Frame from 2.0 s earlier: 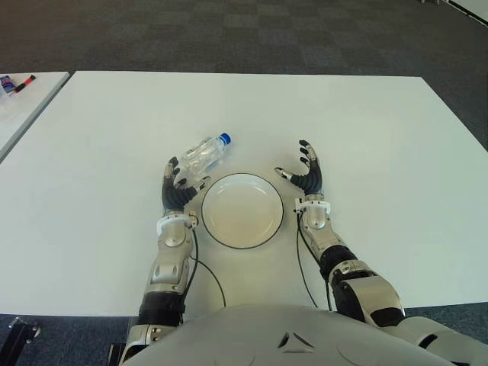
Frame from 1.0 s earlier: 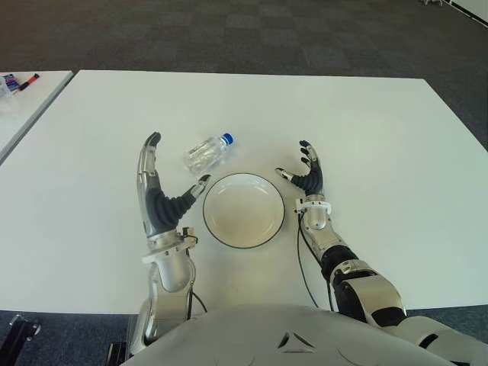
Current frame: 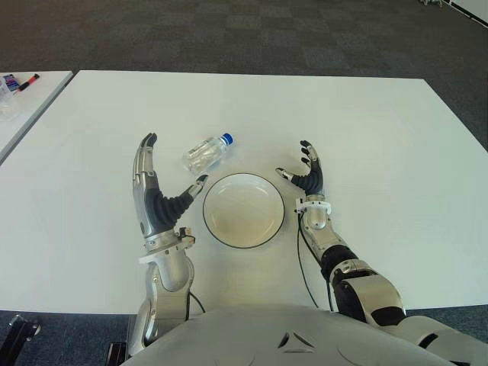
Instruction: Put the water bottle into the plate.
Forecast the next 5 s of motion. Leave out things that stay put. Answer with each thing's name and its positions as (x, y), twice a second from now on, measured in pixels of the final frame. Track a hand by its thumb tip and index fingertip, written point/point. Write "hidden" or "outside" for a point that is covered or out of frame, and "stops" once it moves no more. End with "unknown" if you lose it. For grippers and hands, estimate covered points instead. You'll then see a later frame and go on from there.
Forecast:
left robot hand: (207, 175)/(155, 134) (202, 177)/(180, 127) (200, 180)/(187, 129) (201, 182)/(190, 132) (203, 180)/(192, 131) (209, 168)/(199, 118) (215, 158)/(204, 110) (218, 154)/(207, 108) (221, 152)/(211, 108) (223, 151)/(213, 110) (221, 155)/(213, 121)

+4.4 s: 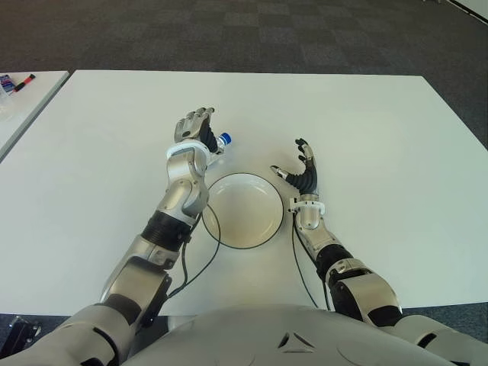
clear water bottle with blue cap: (207, 154) (207, 154) (207, 154) (207, 154) (207, 153) (206, 153) (206, 153) (202, 150) (197, 149) stops
left robot hand: (223, 151)/(213, 109) (222, 155)/(213, 120) (220, 159)/(213, 131) (219, 161)/(212, 137) (218, 160)/(212, 136) (217, 156)/(215, 134) (216, 154)/(215, 133) (215, 149)/(213, 130) (215, 145)/(212, 127) stops

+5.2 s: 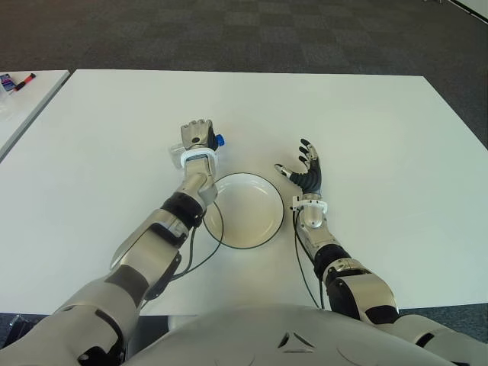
left robot hand: (214, 144)/(211, 126) (213, 144)/(210, 125) (217, 149)/(214, 119) (225, 153)/(217, 114) (226, 150)/(218, 110) (221, 150)/(212, 110) (216, 150)/(205, 111) (204, 150)/(192, 111) (195, 149)/(181, 110) stops

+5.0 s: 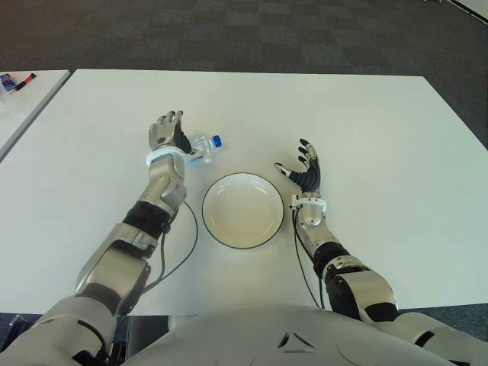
left robot hand: (196, 151)/(182, 112) (196, 154)/(182, 115) (195, 160)/(183, 126) (199, 165)/(188, 131) (203, 164)/(194, 128) (206, 162)/(200, 126) (208, 160)/(206, 125) (209, 159)/(211, 126) (209, 159)/(215, 127) (209, 160)/(217, 128) (208, 161)/(210, 128)

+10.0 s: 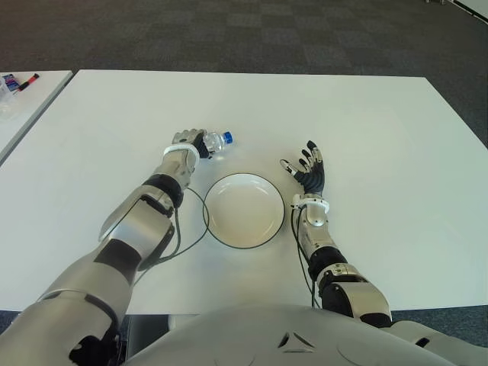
clear water bottle with blue cap: (203, 144) (211, 143) (216, 129) (217, 98) (220, 95) (227, 121) (233, 145) (237, 160) (242, 173) (244, 177) (246, 179)
left robot hand: (213, 154)/(206, 131) (222, 152)/(212, 130) (226, 140)/(213, 114) (226, 113)/(209, 76) (231, 113)/(207, 67) (237, 137)/(218, 95) (244, 160)/(229, 120) (246, 175)/(233, 137) (250, 188)/(238, 154) (251, 191)/(240, 158) (254, 192)/(243, 161)

